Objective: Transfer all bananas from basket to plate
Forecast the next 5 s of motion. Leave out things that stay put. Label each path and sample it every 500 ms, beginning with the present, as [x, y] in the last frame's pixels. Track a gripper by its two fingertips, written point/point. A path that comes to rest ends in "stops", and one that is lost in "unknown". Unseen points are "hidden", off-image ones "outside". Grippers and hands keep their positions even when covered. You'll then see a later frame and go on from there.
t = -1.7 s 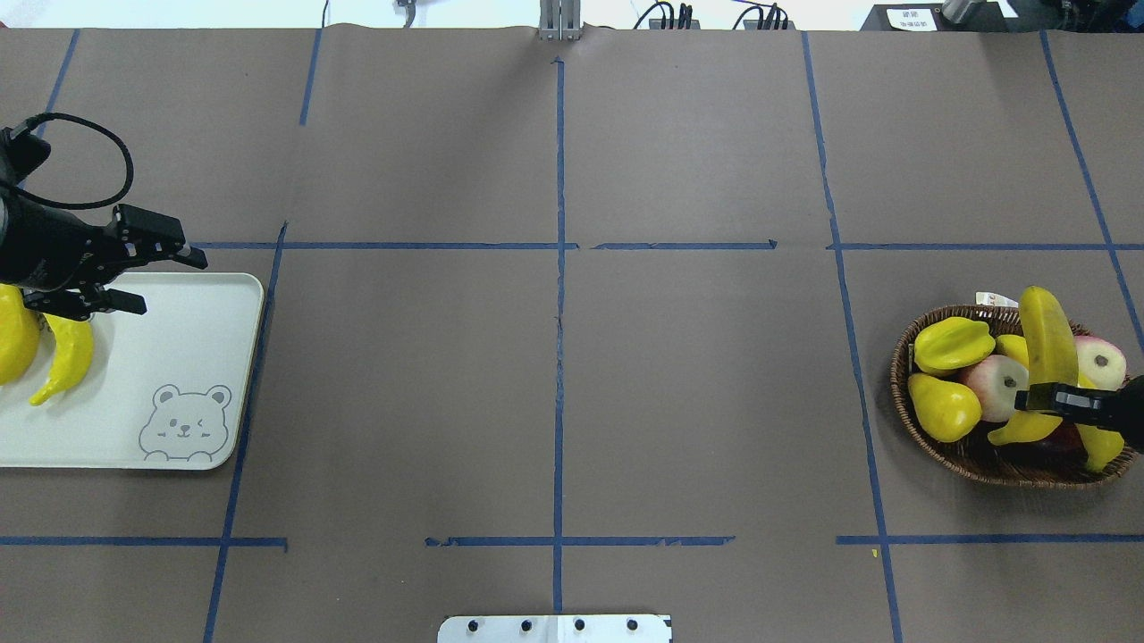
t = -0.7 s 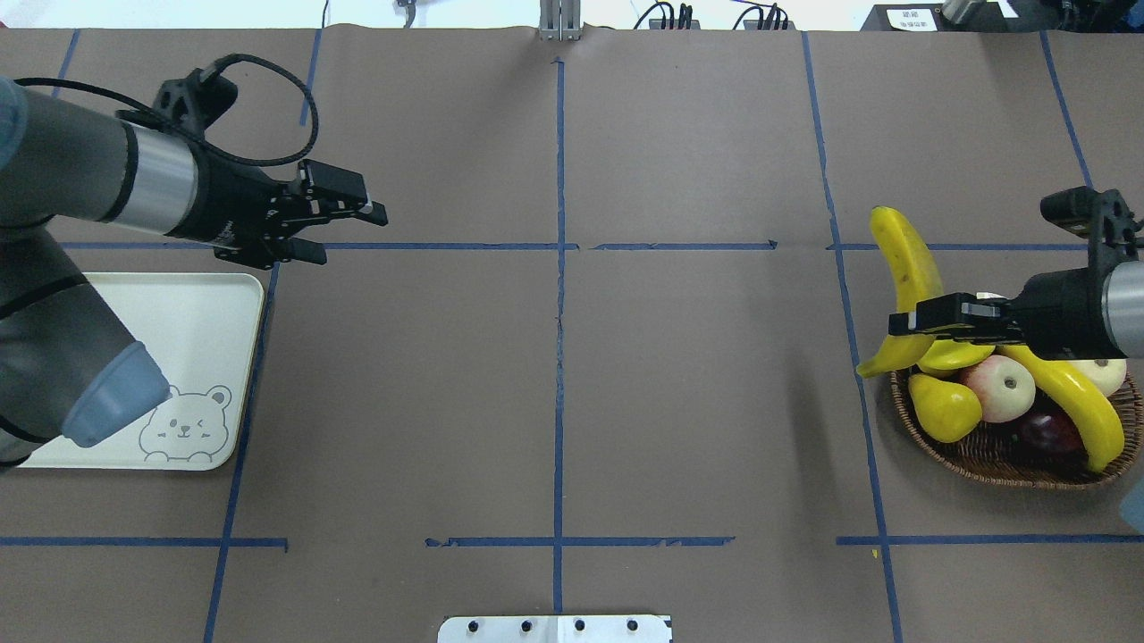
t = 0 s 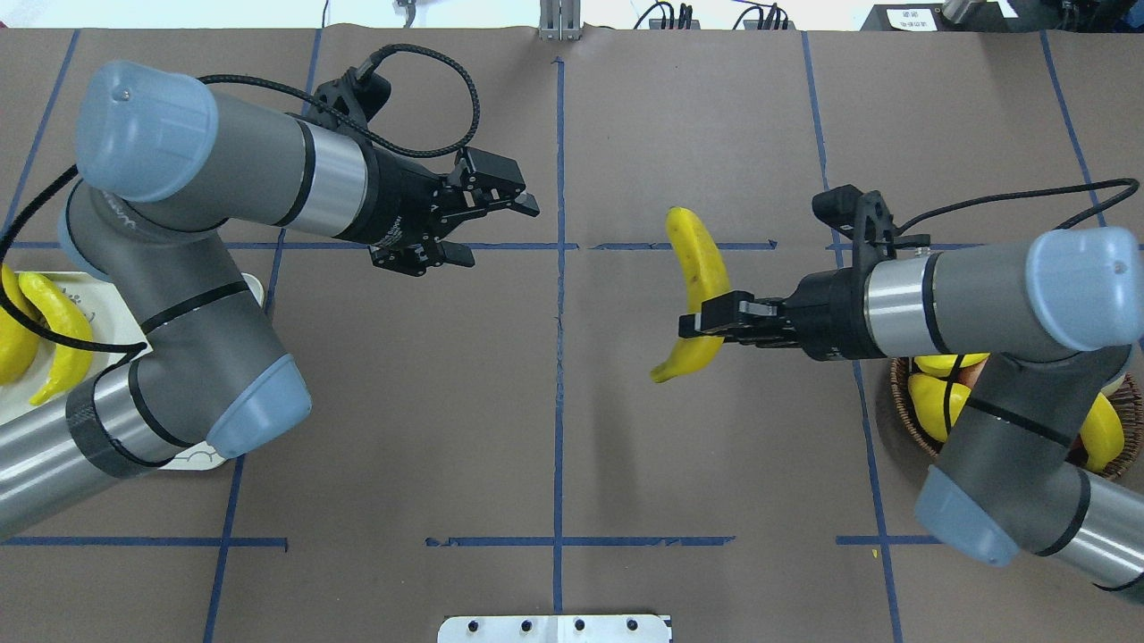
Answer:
yellow banana: [699, 295] [612, 316] [572, 328] [570, 329] [562, 327] [523, 323] [413, 336] [283, 339] [173, 330] [111, 320] [100, 325]
robot's left gripper: [477, 256]/[537, 209] [530, 253]/[587, 203] [545, 273]/[597, 228] [561, 275]/[594, 247] [560, 269]/[581, 252] [525, 266]/[545, 250] [435, 276]/[458, 263] [284, 282]/[312, 272] [149, 265]/[178, 253] [102, 258]/[127, 246] [87, 269]/[108, 255]
robot's right gripper: [672, 329]/[694, 335] [564, 362]/[589, 366] [547, 367]/[572, 371] [547, 366]/[572, 370] [542, 359]/[589, 369] [563, 345]/[625, 359] [653, 290]/[714, 311] [750, 300]/[812, 308] [841, 298]/[913, 290] [899, 291]/[973, 275] [902, 291]/[977, 274]

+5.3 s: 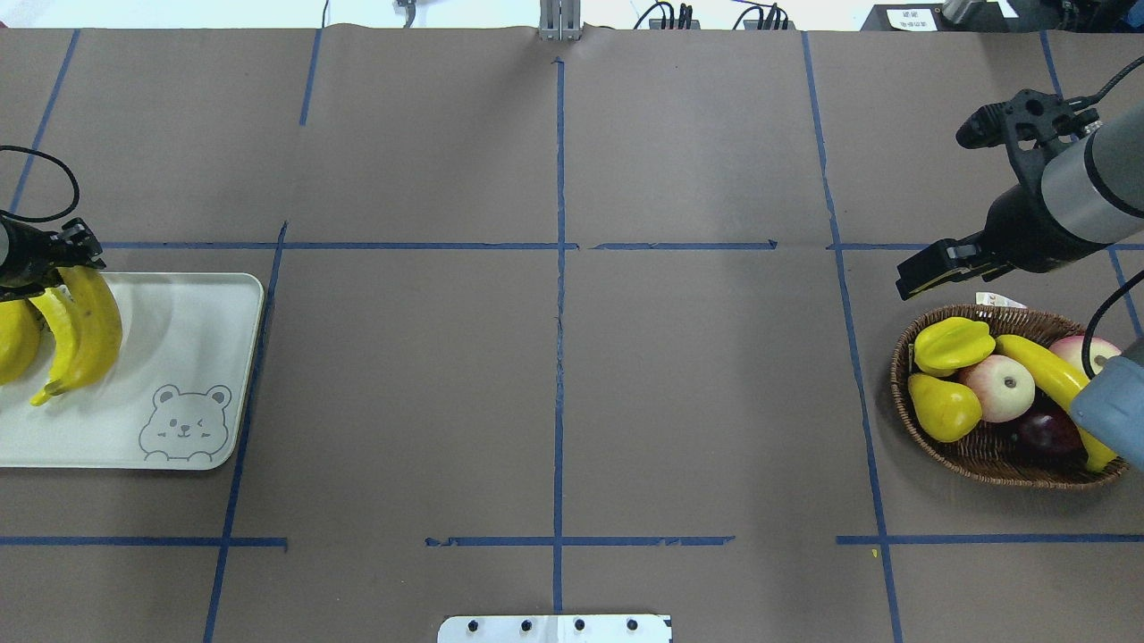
yellow banana: [1071, 395] [1071, 395] [1071, 395] [1071, 395] [1071, 395] [1071, 395] [1067, 391] [1058, 377] [1023, 329] [916, 285] [740, 287]
robot's left gripper: [78, 279]/[100, 264] [21, 269]/[75, 230] [72, 257]/[134, 216] [137, 272]/[205, 235] [144, 272]/[212, 235] [147, 276]/[216, 239] [152, 279]/[220, 243] [155, 279]/[223, 243] [191, 275]/[259, 240] [282, 265]/[350, 232] [360, 263]/[428, 223]
robot's right gripper: [903, 291]/[978, 274] [919, 290]/[994, 273] [1016, 325]/[1091, 298] [1064, 358]/[1133, 329] [1069, 401]/[1134, 370] [1065, 424]/[1124, 393] [1071, 418]/[1100, 403] [1064, 404]/[1089, 390] [1025, 354]/[1049, 343] [887, 297]/[912, 293] [713, 302]/[740, 302]

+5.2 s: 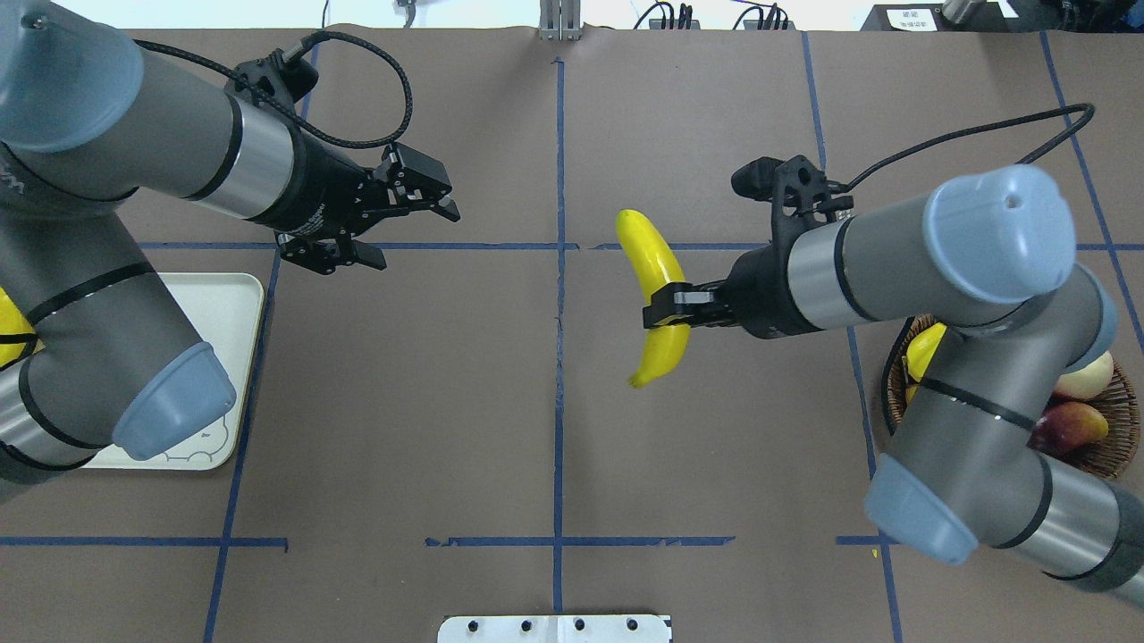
yellow banana: [660, 295] [567, 318] [547, 327] [547, 327] [548, 329] [516, 322] [449, 305] [355, 300] [235, 306] [116, 313] [118, 313]
robot's left gripper: [386, 259]/[453, 216] [464, 250]/[523, 197] [494, 290]/[550, 242] [515, 301]/[565, 254] [537, 289]/[558, 268] [534, 286]/[555, 266] [469, 268]/[491, 249] [322, 261]/[347, 246] [169, 281]/[196, 267] [96, 271]/[119, 252] [88, 279]/[111, 260]
robot's right gripper: [646, 319]/[674, 320] [545, 350]/[573, 351] [535, 352]/[562, 354] [534, 352]/[561, 354] [534, 353]/[561, 355] [522, 350]/[582, 356] [541, 344]/[606, 353] [639, 310]/[710, 320] [759, 317]/[832, 310] [874, 303]/[944, 286] [893, 301]/[963, 282]

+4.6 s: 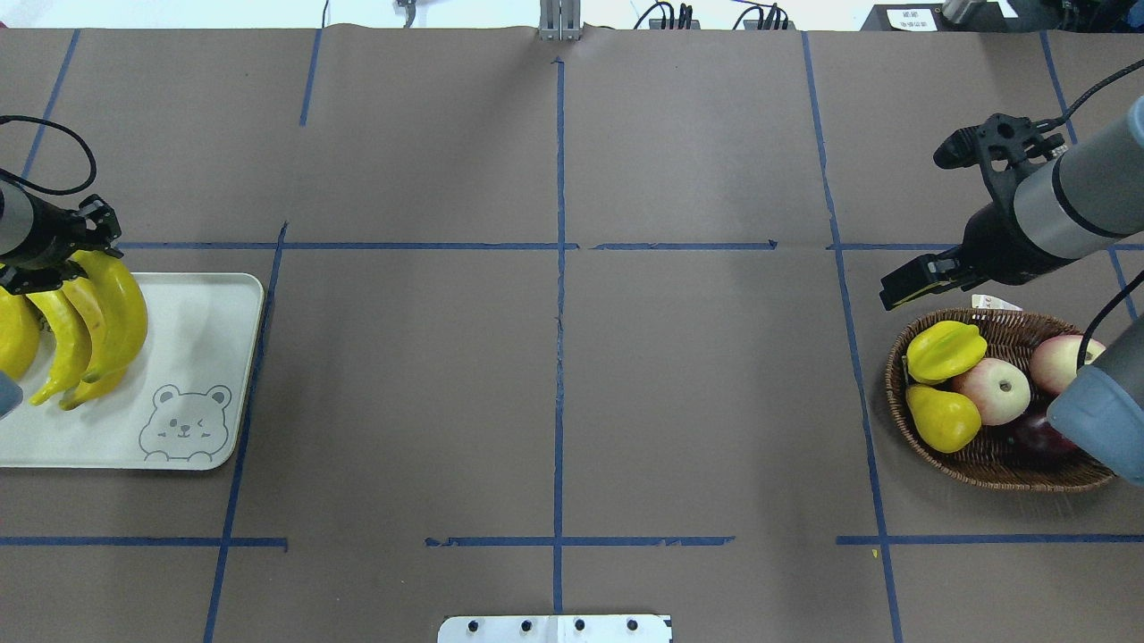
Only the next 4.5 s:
yellow banana: [114, 316] [127, 305] [151, 287] stops
robot's left gripper: [93, 273]/[115, 254] [80, 284]/[116, 254] [60, 283]/[121, 243] outside/[23, 250] outside outside outside outside outside outside
robot's right gripper: [885, 301]/[955, 283] [894, 301]/[963, 282] [918, 299]/[987, 279] [1026, 295]/[1095, 266] outside outside outside outside stops

